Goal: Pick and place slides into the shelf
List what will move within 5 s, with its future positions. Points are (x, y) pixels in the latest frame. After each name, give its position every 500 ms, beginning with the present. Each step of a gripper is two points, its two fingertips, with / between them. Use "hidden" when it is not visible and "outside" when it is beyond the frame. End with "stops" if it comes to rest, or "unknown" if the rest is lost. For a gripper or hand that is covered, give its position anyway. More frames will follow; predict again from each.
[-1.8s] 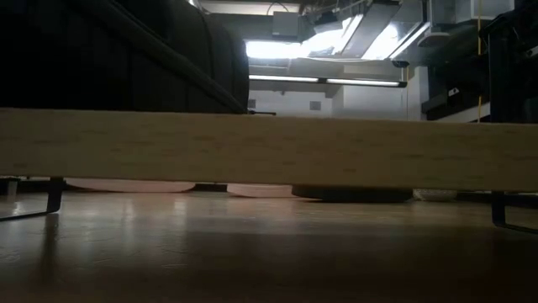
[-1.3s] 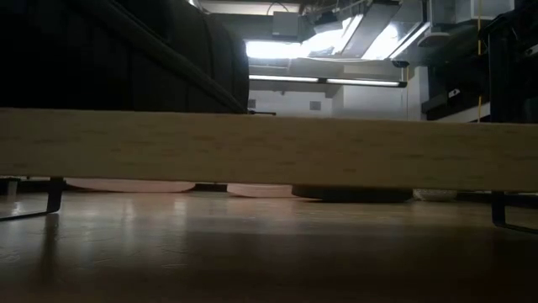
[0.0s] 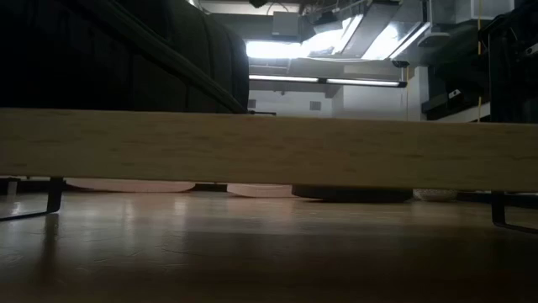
black slide sandal: (122, 56) (122, 56) (122, 56) (122, 56) (122, 56) (122, 56) (122, 56) (121, 57) (114, 59) (115, 59) (106, 53)
left gripper: (257, 7)/(250, 2) outside outside (227, 26)/(177, 22) (220, 38)/(169, 33) (203, 45)/(161, 40) (187, 46)/(163, 40) (178, 43)/(164, 39) (156, 32)/(144, 28) (138, 19)/(125, 16) outside

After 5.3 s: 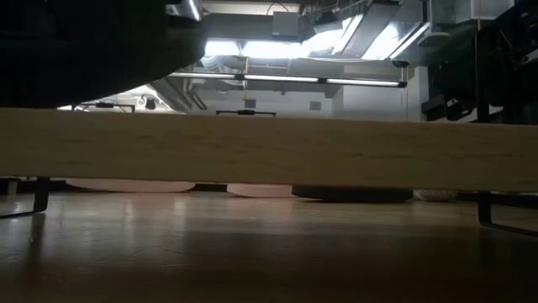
black slide sandal: (98, 48) (89, 30) (81, 36) (73, 48) (73, 36) (74, 24) (71, 22) (68, 20) (39, 24) (28, 26) (23, 32)
wooden shelf with metal legs: (266, 149) (266, 149) (265, 149) (265, 147) (264, 145) (264, 143) (264, 143) (264, 143) (263, 130) (262, 125) (262, 125)
left gripper: outside outside outside (76, 21)/(63, 17) outside outside outside outside (21, 17)/(8, 13) (22, 18)/(9, 13) (21, 25)/(8, 20)

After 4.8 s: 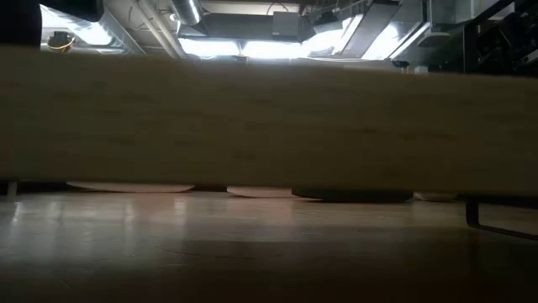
black slide sandal: (29, 26) (14, 42) (13, 42) (11, 42) (12, 42) (20, 47) (23, 47) (23, 45) (24, 39) (26, 35) (30, 34)
left gripper: (24, 19)/(10, 14) (17, 34)/(4, 29) (13, 34)/(3, 29) (10, 34)/(2, 29) (12, 34)/(2, 29) (19, 37)/(6, 33) (21, 37)/(8, 33) (24, 34)/(10, 29) (30, 31)/(12, 25) (56, 30)/(13, 21) (96, 31)/(13, 16)

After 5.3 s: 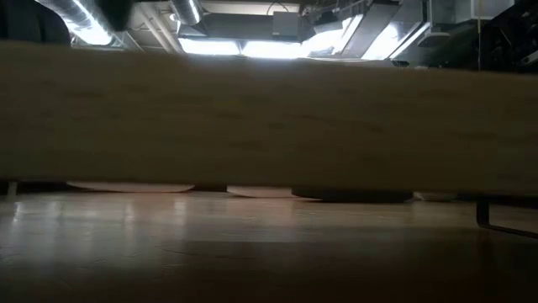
black slide sandal: (32, 34) (32, 34) (24, 33) (13, 31) (6, 29) stops
left gripper: (119, 32)/(13, 13) (142, 65)/(20, 41) (96, 72)/(17, 49) (58, 63)/(11, 43) (81, 46)/(41, 27) (229, 24)/(188, 3) (280, 33)/(206, 10) (301, 27)/(246, 12) (256, 22)/(212, 22) (246, 44)/(235, 53) (243, 55)/(233, 64)
right gripper: (422, 106)/(427, 118) (422, 106)/(427, 118) (422, 106)/(427, 118) (422, 106)/(427, 118) (422, 106)/(427, 118) (422, 106)/(427, 118) (422, 105)/(427, 117) (422, 92)/(428, 104) (419, 56)/(428, 66) (403, 53)/(417, 58) (386, 53)/(409, 55)

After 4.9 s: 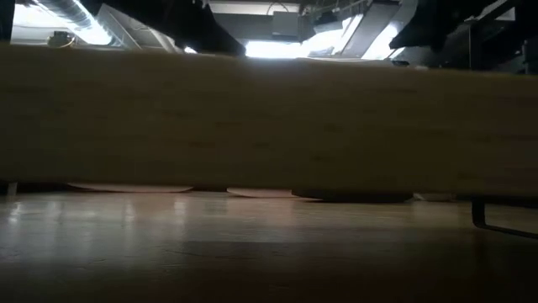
left gripper: (245, 51)/(235, 61) (235, 72)/(223, 77) (232, 73)/(220, 79) (230, 75)/(217, 81) stops
right gripper: (390, 45)/(412, 47) (370, 88)/(399, 88) (358, 124)/(393, 124) (351, 149)/(389, 149) (351, 161)/(384, 161) (355, 165)/(377, 165) (354, 167)/(370, 167) (349, 165)/(365, 165) (343, 162)/(364, 162) (338, 159)/(365, 159) (332, 156)/(366, 156)

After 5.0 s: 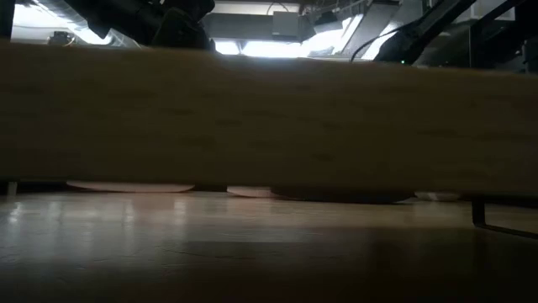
black slide sandal: (342, 178) (342, 178) (340, 178) (334, 178) (324, 178) (306, 177) (310, 180) stops
left gripper: (229, 76)/(216, 82) (229, 76)/(216, 82) (229, 76)/(216, 82) (229, 76)/(216, 82) (229, 76)/(216, 82) (229, 76)/(216, 82) (229, 76)/(216, 82) (229, 76)/(216, 82) (232, 73)/(220, 79) (244, 65)/(232, 72) (253, 52)/(245, 61)
right gripper: (332, 156)/(366, 156) (337, 160)/(366, 160) (339, 163)/(362, 163) (335, 164)/(354, 164) (328, 164)/(343, 164) (309, 161)/(326, 161) (302, 155)/(329, 155) (296, 137)/(334, 137) (299, 123)/(341, 123) (319, 105)/(360, 105) (361, 93)/(395, 93)

